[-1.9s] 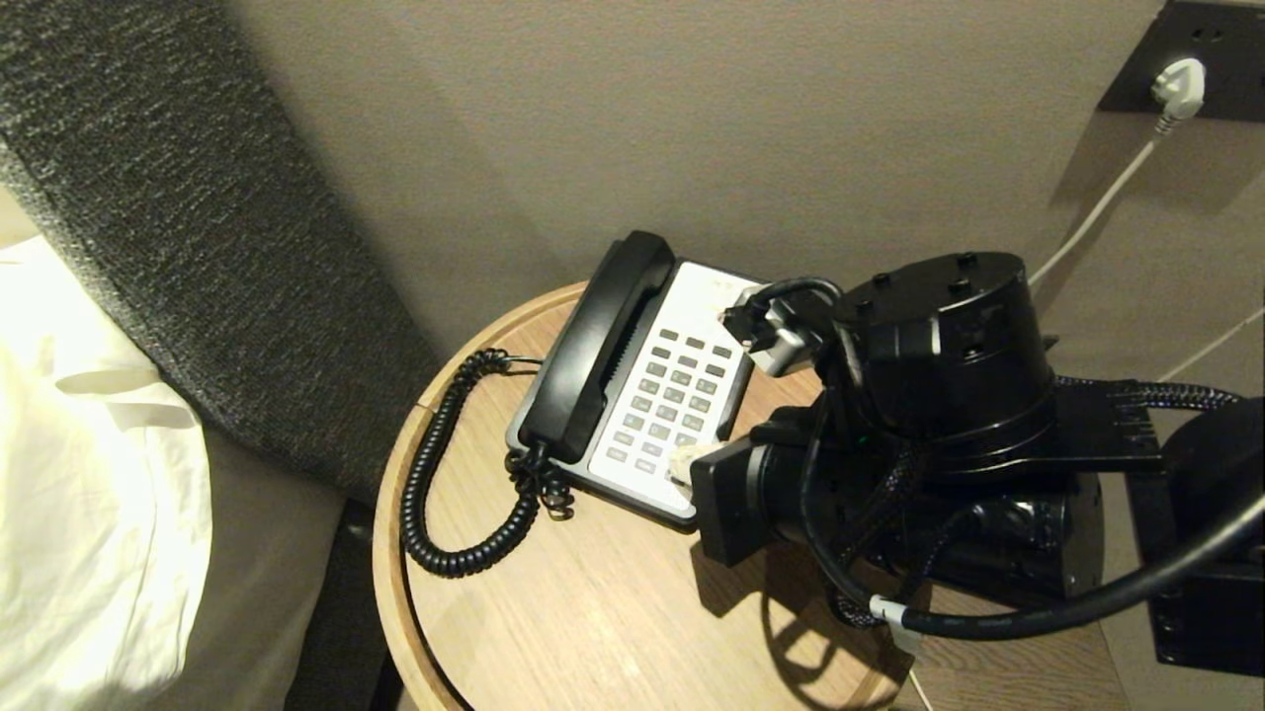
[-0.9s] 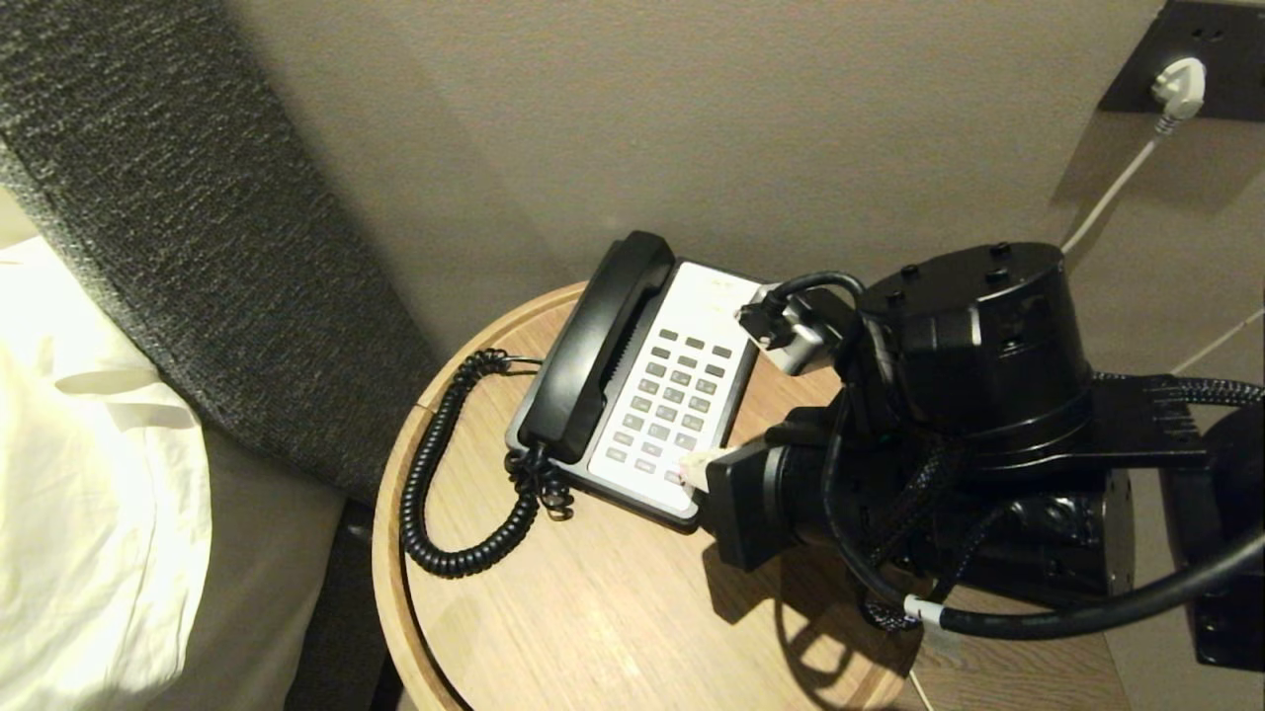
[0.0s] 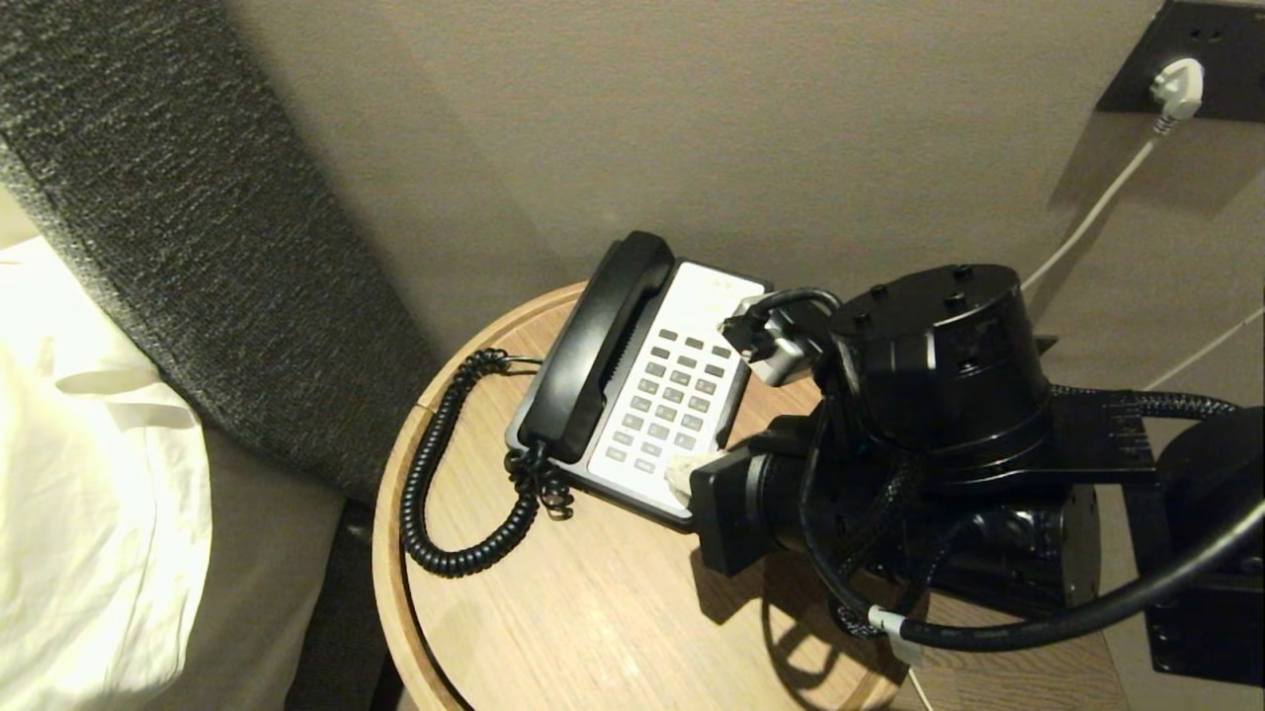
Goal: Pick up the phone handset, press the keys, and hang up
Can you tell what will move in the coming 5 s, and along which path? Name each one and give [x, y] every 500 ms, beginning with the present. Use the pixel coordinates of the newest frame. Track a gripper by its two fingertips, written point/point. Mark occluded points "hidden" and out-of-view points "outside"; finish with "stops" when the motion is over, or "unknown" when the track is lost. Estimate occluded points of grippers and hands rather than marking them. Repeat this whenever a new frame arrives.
robot's right gripper: [680, 474]/[683, 472] [676, 461]/[678, 460] [678, 465]/[681, 464] [674, 477]/[676, 476] [669, 478]/[671, 476] [675, 462]/[677, 461] [675, 468]/[678, 467] [667, 478]/[669, 477] [673, 452]/[676, 451] [722, 372]/[725, 371] [779, 285]/[781, 285]

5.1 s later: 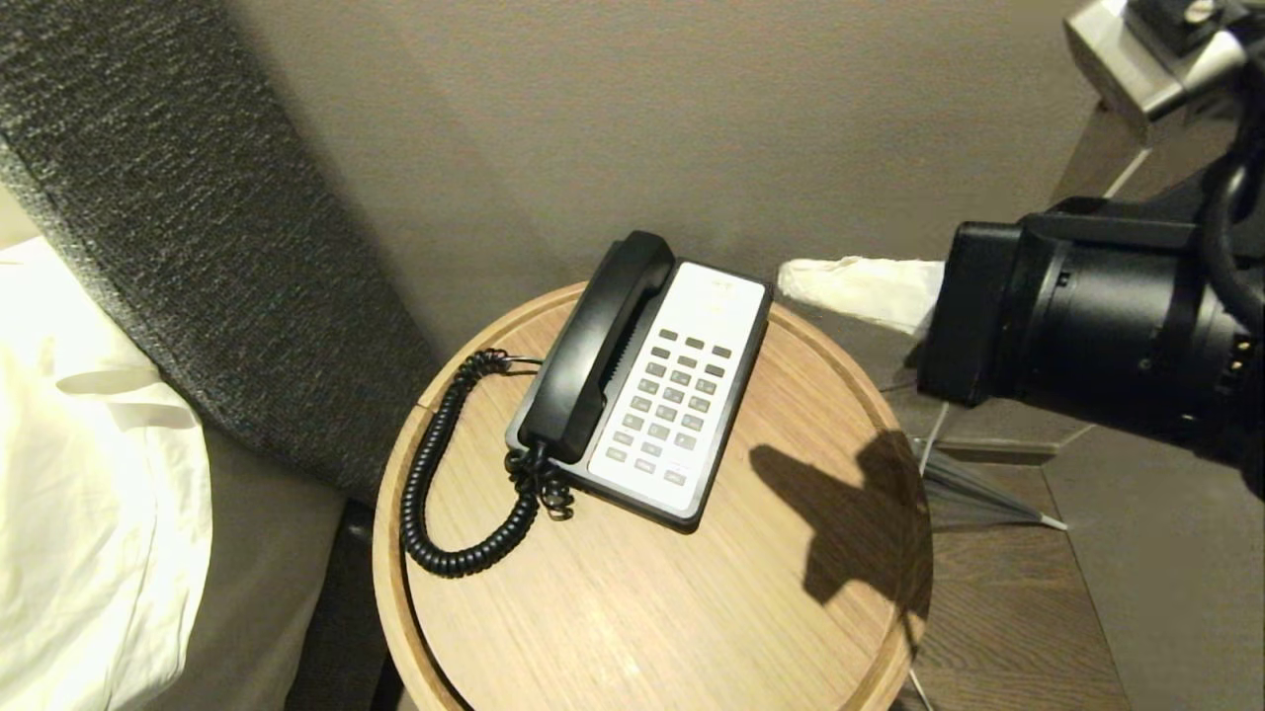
robot's right gripper: [788, 276]/[790, 277] [855, 267]/[857, 267] [875, 300]/[877, 300] [902, 327]/[904, 327] [942, 338]/[944, 337] [1003, 358]/[1004, 357] [1150, 397]/[1151, 397] outside outside outside outside

